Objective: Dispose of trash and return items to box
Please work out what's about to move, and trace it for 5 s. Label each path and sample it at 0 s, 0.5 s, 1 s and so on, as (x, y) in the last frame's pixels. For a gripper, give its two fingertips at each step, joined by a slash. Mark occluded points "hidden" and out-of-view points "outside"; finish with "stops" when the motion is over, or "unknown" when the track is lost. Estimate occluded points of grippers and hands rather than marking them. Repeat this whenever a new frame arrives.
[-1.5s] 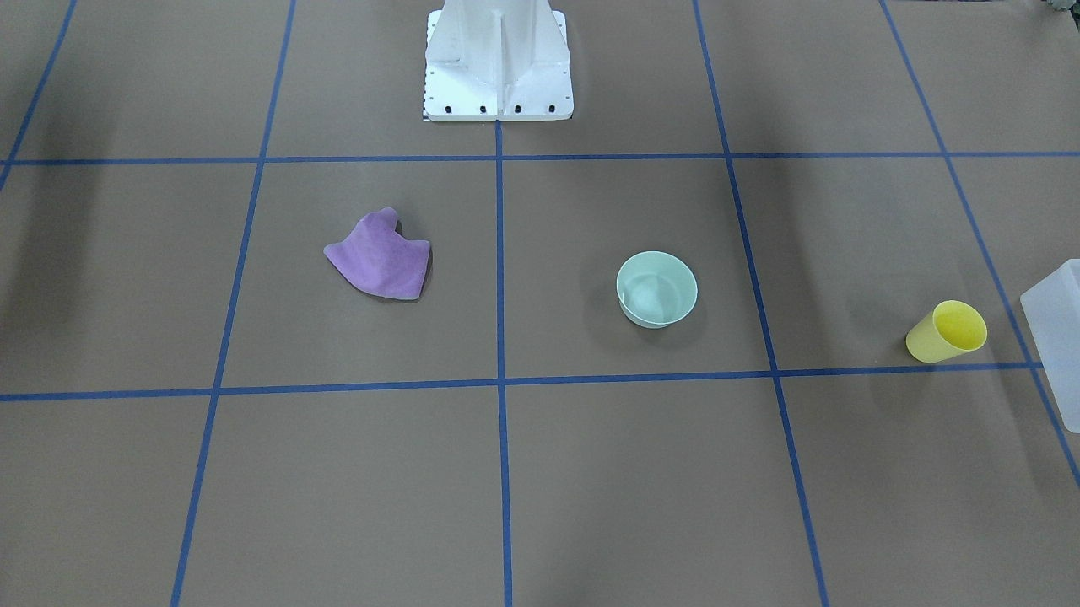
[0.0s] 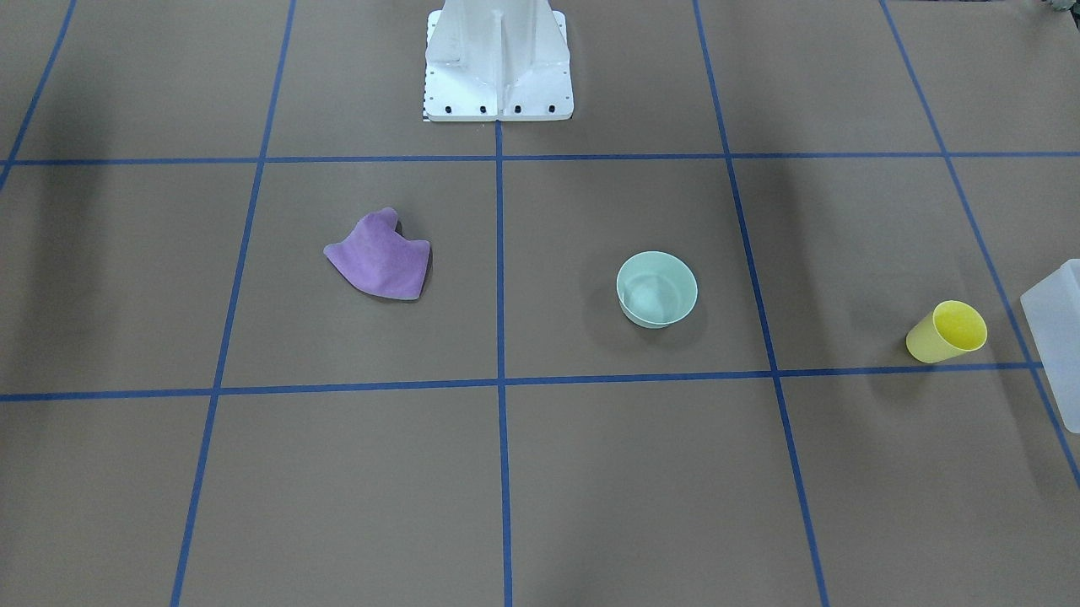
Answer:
yellow cup: (947, 332) (947, 332) (947, 332) (947, 332) (953, 326) (959, 319) (962, 315) hidden hidden hidden hidden
right gripper: outside outside outside (967, 329)/(1021, 344) (977, 324)/(1014, 334) (987, 318)/(1008, 324) (992, 315)/(1004, 319) outside outside outside outside

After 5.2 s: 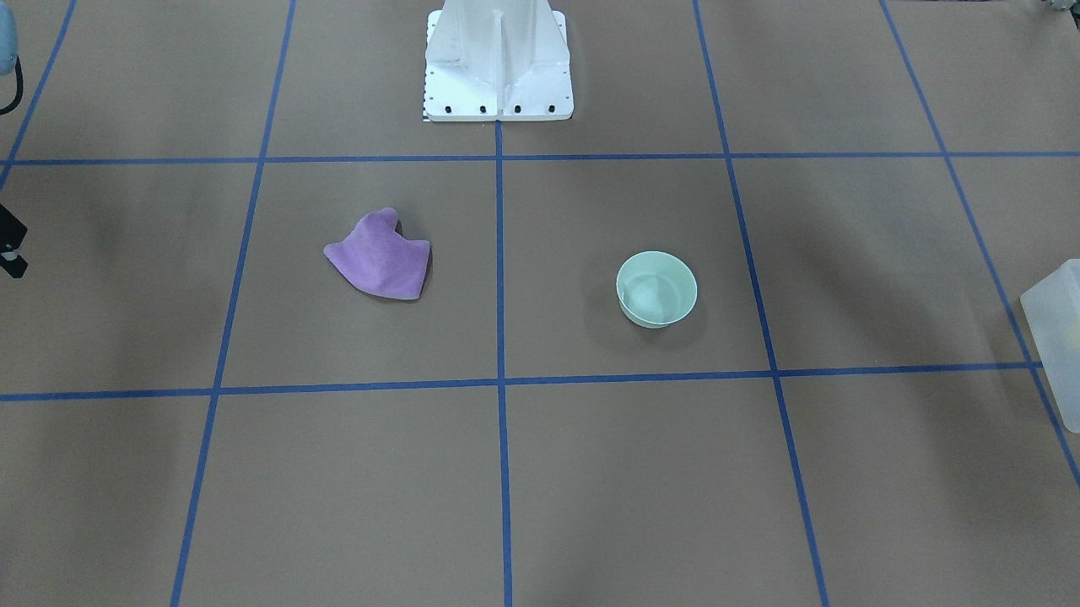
right gripper: outside outside (1018, 295)/(1078, 303) (895, 288)/(957, 294) (720, 280)/(778, 283) (666, 281)/(709, 282) (684, 283)/(706, 282) (695, 285)/(704, 282) outside outside outside

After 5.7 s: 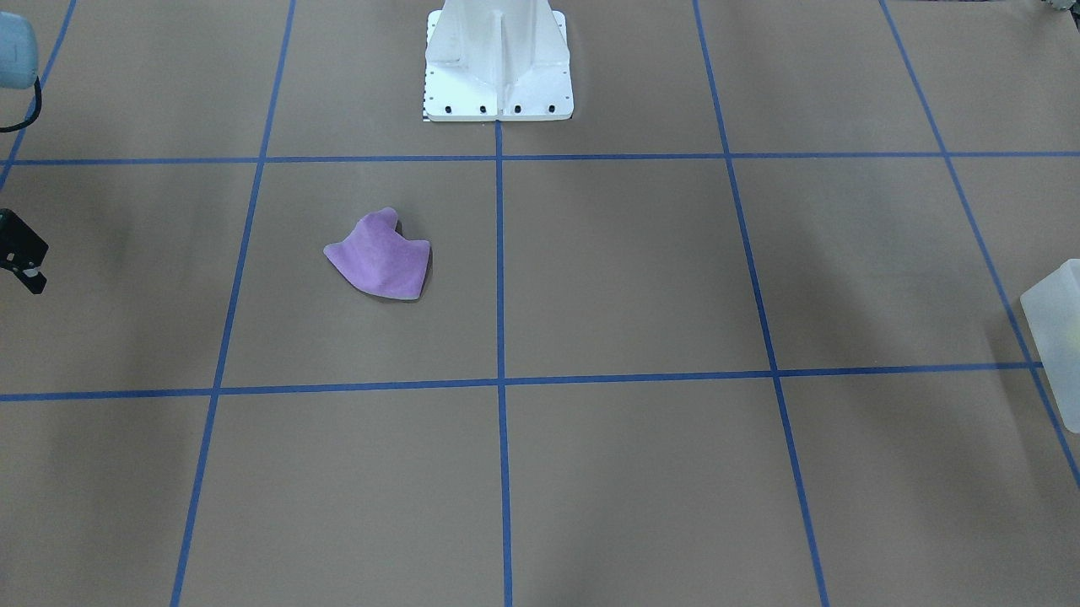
left gripper: (0, 285)/(37, 292) (0, 287)/(39, 294) (0, 288)/(42, 295) (0, 288)/(47, 294) (0, 285)/(58, 292) (4, 268)/(75, 277) (99, 245)/(172, 255) (221, 222)/(293, 230) (317, 207)/(385, 213) (342, 211)/(398, 216) (344, 215)/(386, 219)

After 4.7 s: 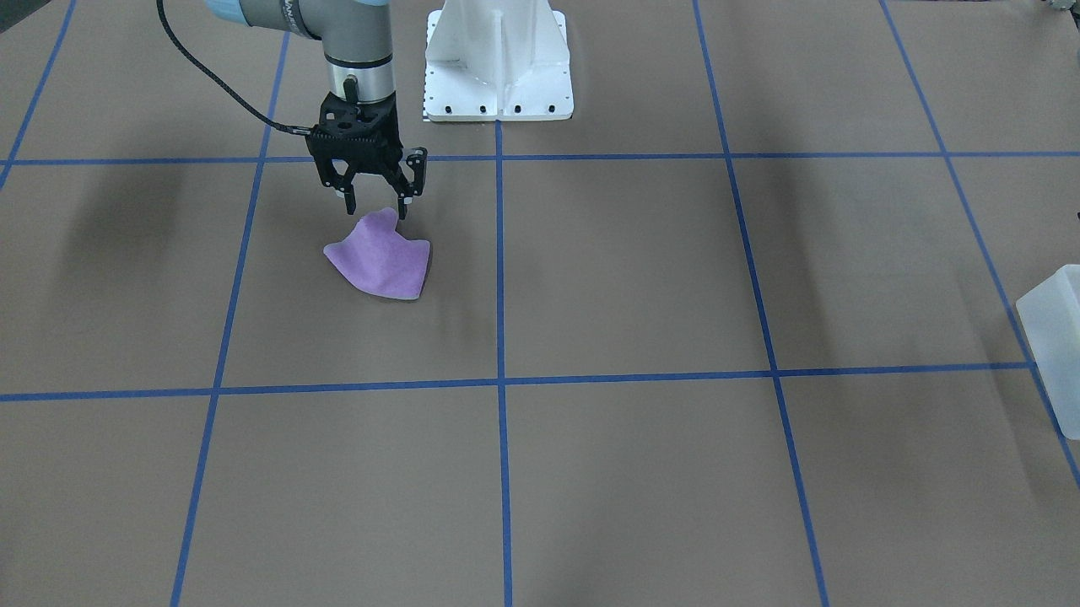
purple cloth: (380, 258) (372, 259) (364, 260) (315, 258) (137, 246) (13, 238) hidden hidden hidden hidden hidden
left gripper: (351, 212)/(403, 217) (340, 217)/(376, 221) (329, 222)/(348, 224) (321, 226)/(327, 226) outside outside outside outside outside outside outside

